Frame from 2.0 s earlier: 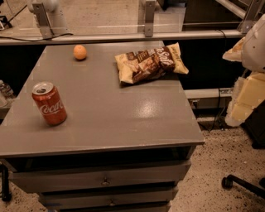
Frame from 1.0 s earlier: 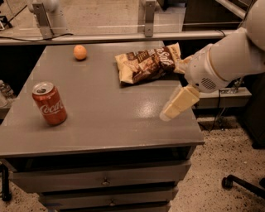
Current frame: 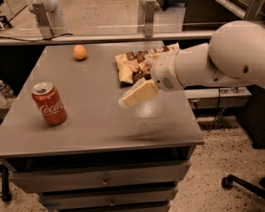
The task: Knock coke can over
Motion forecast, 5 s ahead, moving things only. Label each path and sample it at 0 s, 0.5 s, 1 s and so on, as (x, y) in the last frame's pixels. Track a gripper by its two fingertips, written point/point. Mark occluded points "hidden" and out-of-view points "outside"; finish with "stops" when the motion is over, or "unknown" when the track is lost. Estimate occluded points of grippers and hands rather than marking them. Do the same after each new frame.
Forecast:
red Coca-Cola can: (50, 104) (50, 104) (50, 104) (50, 104) (50, 104) (50, 104) (50, 104) (50, 102) (60, 100) (75, 92) (88, 81)
robot gripper: (121, 104)/(146, 57) (116, 102)/(143, 57) (99, 101)/(128, 57) (79, 106)/(106, 61) (61, 116)/(87, 70) (48, 121)/(75, 74) (38, 123)/(65, 77) (38, 112)/(54, 85) (48, 106)/(60, 87) (64, 98)/(76, 79) (77, 86)/(88, 68)

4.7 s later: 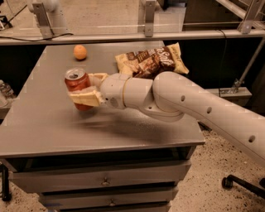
red Coca-Cola can: (80, 89) (92, 82) (103, 84) (117, 96) (131, 99) (132, 98) (130, 99) (128, 98) (129, 98) (130, 96) (130, 94)
robot gripper: (69, 95)/(81, 77) (81, 87)/(92, 69) (94, 91)/(103, 72) (109, 104)/(116, 83) (123, 107)/(129, 88) (125, 107)/(131, 88) (123, 108)/(128, 89) (120, 108)/(126, 88) (120, 113)/(126, 81) (123, 117)/(131, 73) (133, 111)/(146, 65)

